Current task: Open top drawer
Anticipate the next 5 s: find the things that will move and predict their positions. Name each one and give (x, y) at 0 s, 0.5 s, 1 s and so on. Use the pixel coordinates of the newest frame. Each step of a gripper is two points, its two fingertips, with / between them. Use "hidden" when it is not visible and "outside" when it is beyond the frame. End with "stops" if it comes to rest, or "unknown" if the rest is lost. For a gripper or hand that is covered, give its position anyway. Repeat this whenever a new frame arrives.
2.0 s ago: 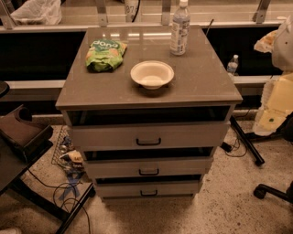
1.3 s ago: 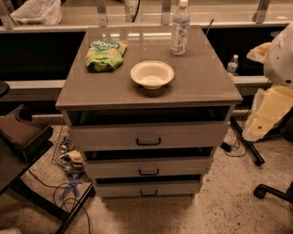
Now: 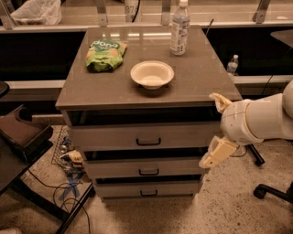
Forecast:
grey top drawer: (148, 128) (148, 128) (148, 128) (148, 128) (148, 128) (148, 128) (148, 128) (148, 129) (148, 131) (149, 133) (149, 136)
robot gripper with yellow fingers: (210, 96)/(201, 166) (208, 98)/(199, 167) (202, 106)/(194, 170) (193, 112)/(187, 171) (186, 113)/(183, 167) (182, 114)/(180, 159) (180, 118)/(177, 147) (179, 121)/(178, 140) (180, 124)/(178, 141) (181, 127)/(180, 144) (183, 131)/(183, 148)

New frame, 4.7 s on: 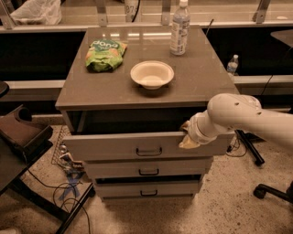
grey top drawer: (149, 134) (149, 136) (149, 139) (149, 140) (149, 142) (150, 145) (150, 148) (150, 147) (150, 145) stops
robot gripper with yellow fingers: (181, 128)/(180, 146) (185, 133)/(184, 149) (188, 137)/(189, 153) (191, 140)/(192, 155) (193, 145)/(194, 159) (197, 152)/(198, 165) (200, 157)/(201, 169) (201, 155)/(202, 167) (202, 146)/(203, 154) (201, 133)/(202, 138) (199, 114)/(201, 118)

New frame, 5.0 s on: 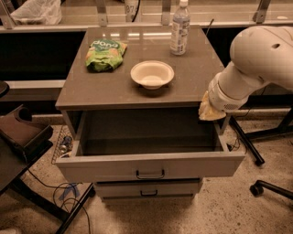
grey top drawer: (150, 144) (150, 144) (150, 144) (150, 144) (150, 144) (150, 144) (150, 144) (150, 145) (150, 150) (150, 156) (151, 162)
robot gripper with yellow fingers: (199, 114)/(201, 118) (197, 120)/(198, 124) (195, 125)/(196, 130) (193, 132)/(194, 136) (189, 138)/(190, 143) (184, 140)/(186, 145) (182, 143)/(184, 147) (184, 146)/(185, 151) (187, 155)/(189, 160) (190, 165)/(192, 170) (192, 176)/(193, 181)

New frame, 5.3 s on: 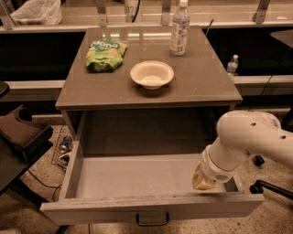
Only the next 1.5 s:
robot gripper with yellow fingers: (192, 183)/(194, 188) (191, 182)/(193, 187) (191, 175)/(194, 190) (190, 168)/(195, 193)

